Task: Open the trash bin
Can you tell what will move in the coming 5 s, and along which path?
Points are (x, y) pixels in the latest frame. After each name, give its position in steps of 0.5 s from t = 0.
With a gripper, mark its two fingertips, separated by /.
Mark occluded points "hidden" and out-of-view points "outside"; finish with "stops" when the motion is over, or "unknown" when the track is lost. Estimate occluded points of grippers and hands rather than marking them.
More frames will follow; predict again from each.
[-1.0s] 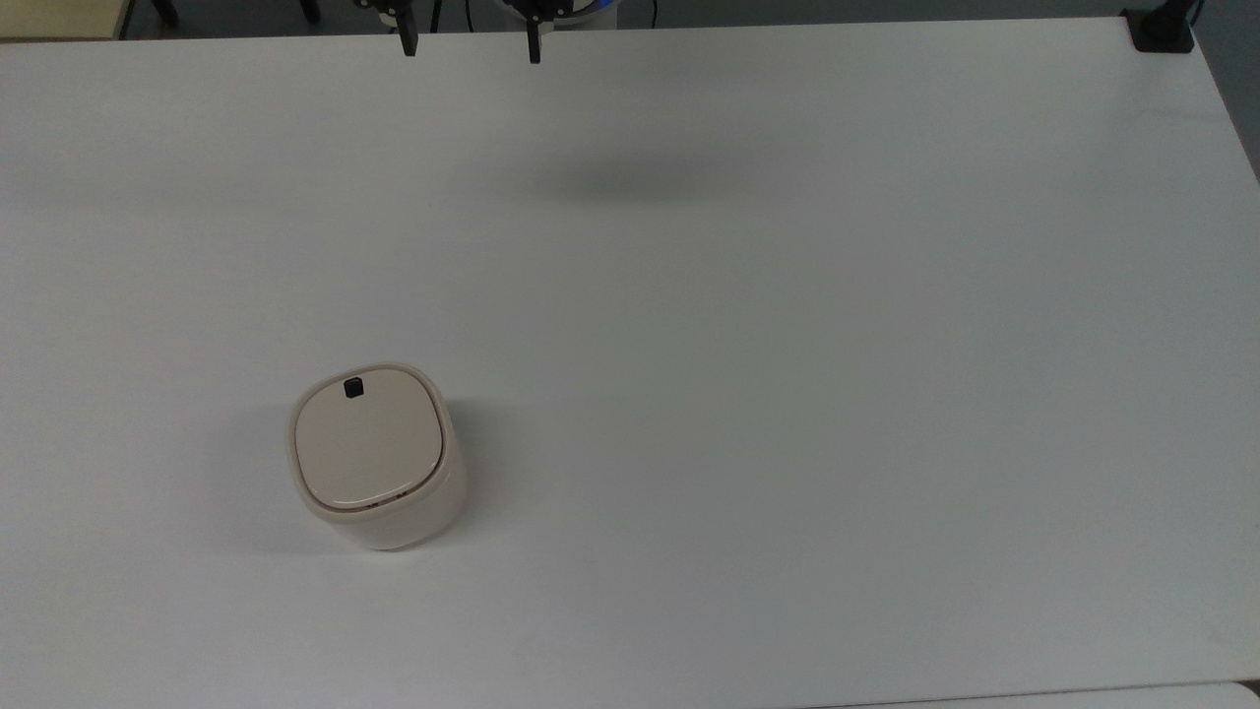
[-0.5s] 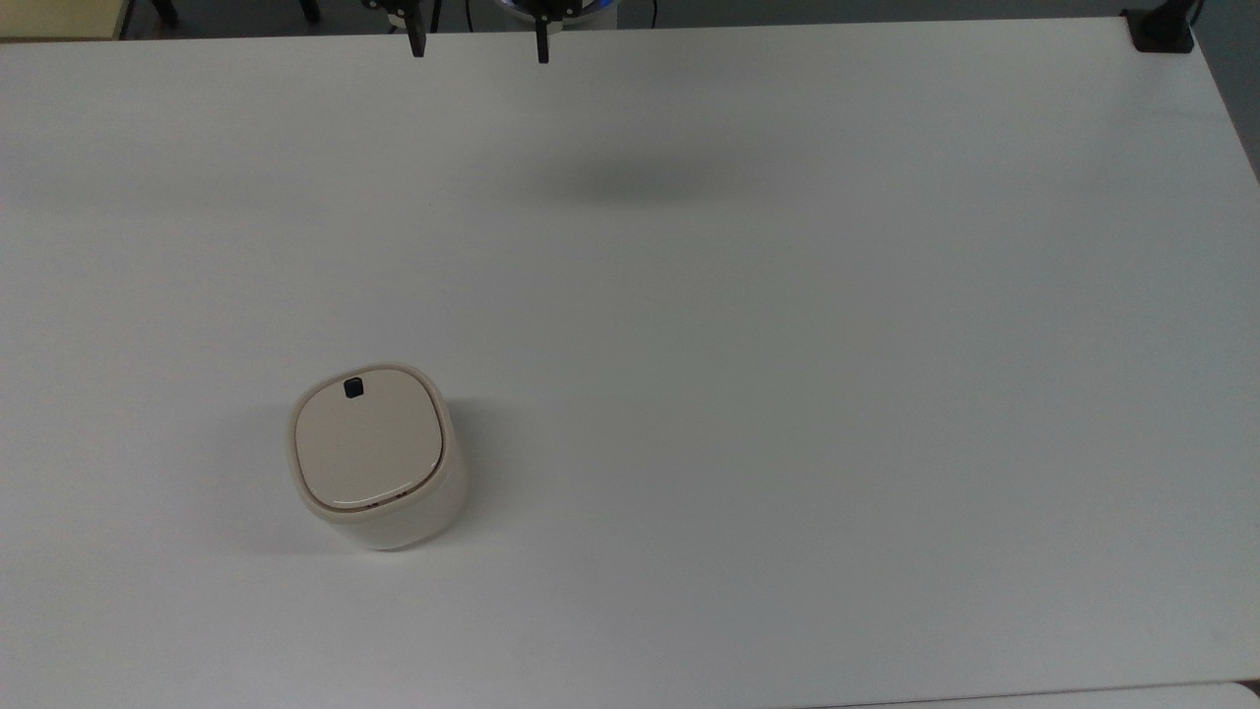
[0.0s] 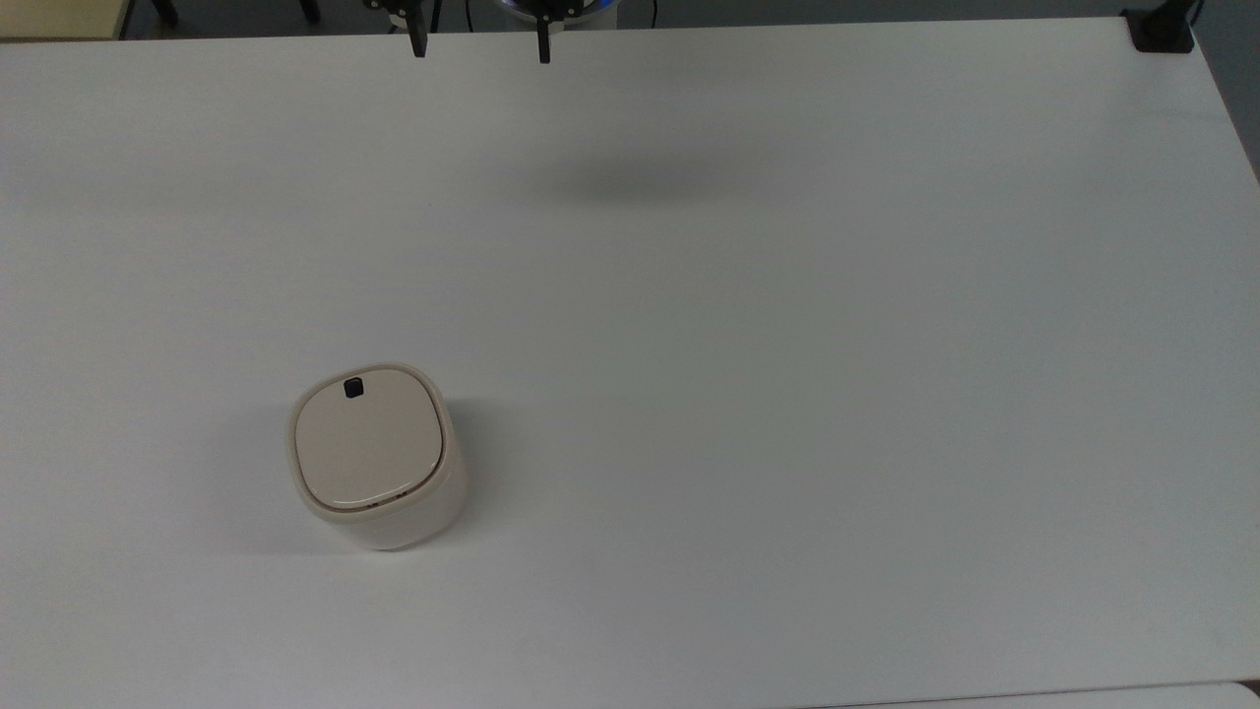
gripper: (429, 53)/(541, 60) (429, 53)/(541, 60) (428, 56)/(541, 60) (440, 74)/(521, 69) (468, 155)/(469, 155) (419, 309)/(420, 310) (331, 369)/(331, 369) (338, 397)/(339, 397) (337, 400)/(338, 401) (298, 349)/(299, 350) (337, 212)/(340, 214)

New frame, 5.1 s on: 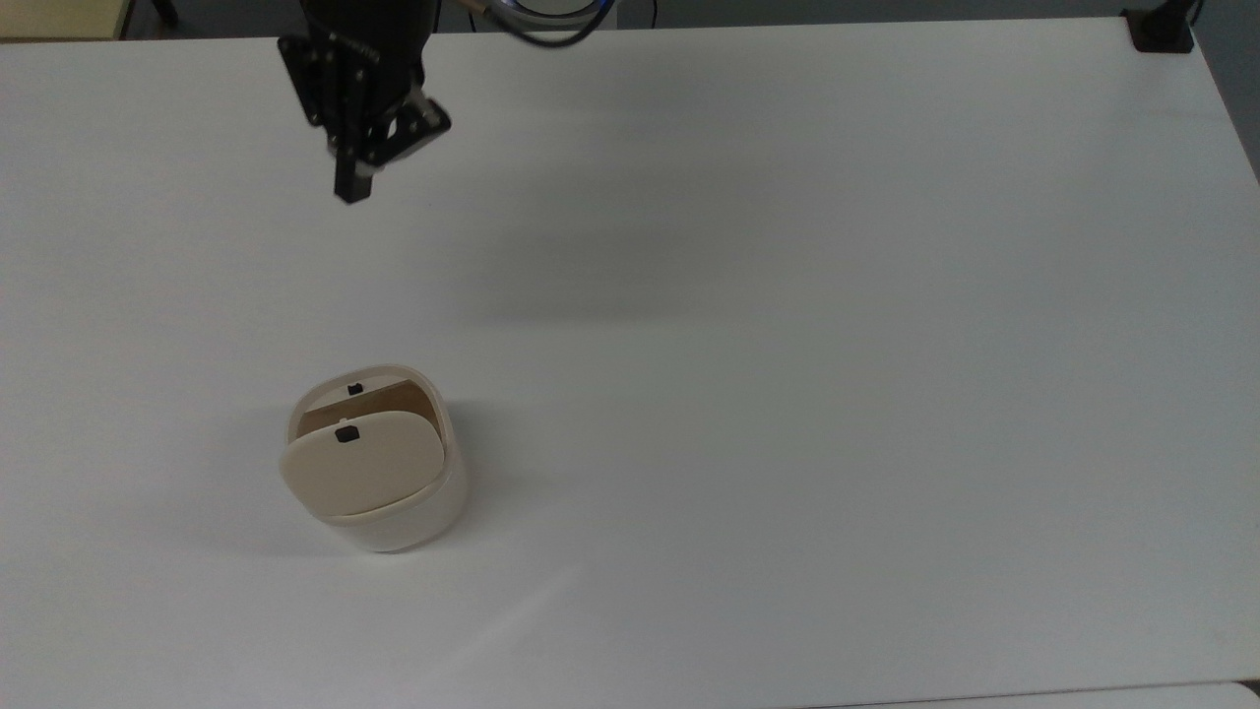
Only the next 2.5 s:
gripper: (352, 191)/(356, 194) (427, 83)/(460, 96) (448, 69)/(557, 88) (466, 66)/(576, 79) (454, 66)/(564, 80) (432, 65)/(541, 82)

